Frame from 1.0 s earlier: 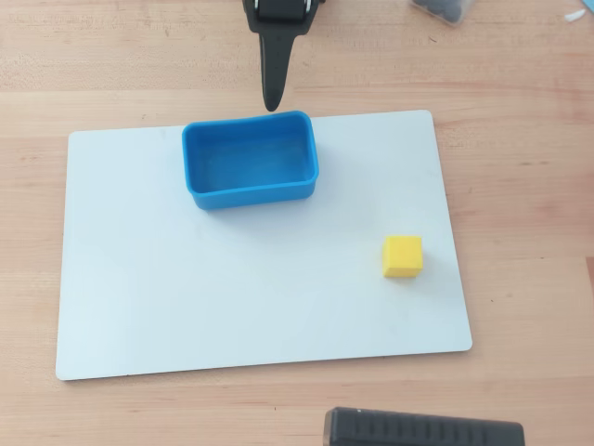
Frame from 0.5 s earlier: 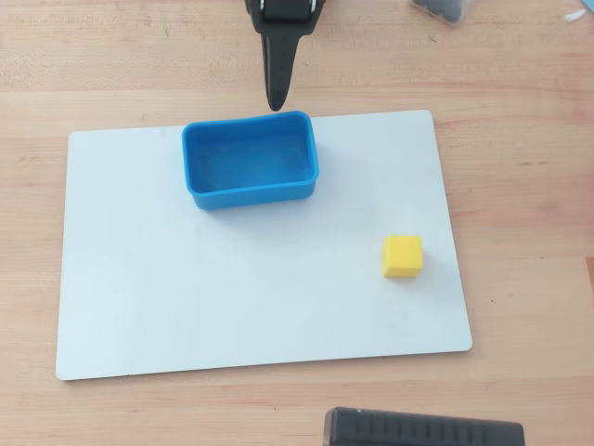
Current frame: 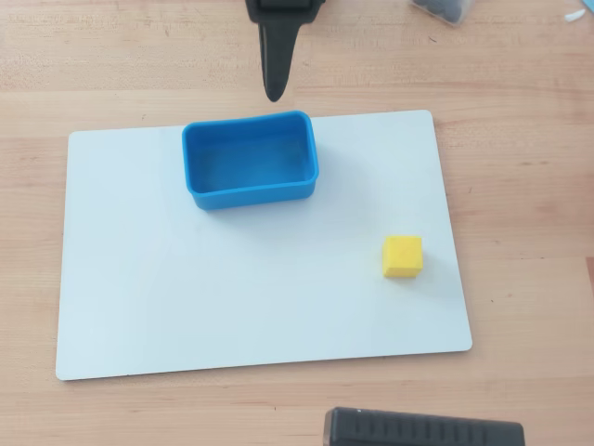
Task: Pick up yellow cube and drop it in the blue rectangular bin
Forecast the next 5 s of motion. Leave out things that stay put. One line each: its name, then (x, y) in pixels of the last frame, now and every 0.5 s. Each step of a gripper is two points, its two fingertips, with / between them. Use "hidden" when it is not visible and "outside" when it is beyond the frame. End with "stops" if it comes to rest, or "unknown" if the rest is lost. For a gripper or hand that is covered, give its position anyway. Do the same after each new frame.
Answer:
yellow cube: (402, 256) (402, 256) (402, 256) (402, 256) (402, 256) (402, 256) (402, 256) (402, 256) (402, 254) (388, 254) (337, 219)
gripper: (276, 107)/(276, 107) (352, 150)/(352, 150) (431, 230)/(431, 230) (433, 267)/(433, 263) (397, 248)/(398, 216) (414, 242)/(413, 203) (414, 245)/(414, 205) (401, 250)/(403, 212) (395, 252)/(397, 227) (383, 258)/(385, 238) (330, 227)/(335, 207)

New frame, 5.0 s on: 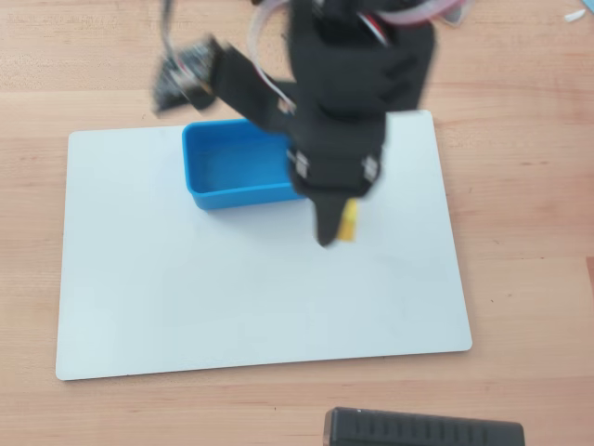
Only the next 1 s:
yellow cube: (337, 219) (294, 196) (252, 172)
gripper: (330, 227)/(335, 207) (272, 148)/(279, 132) (249, 132)/(259, 112)

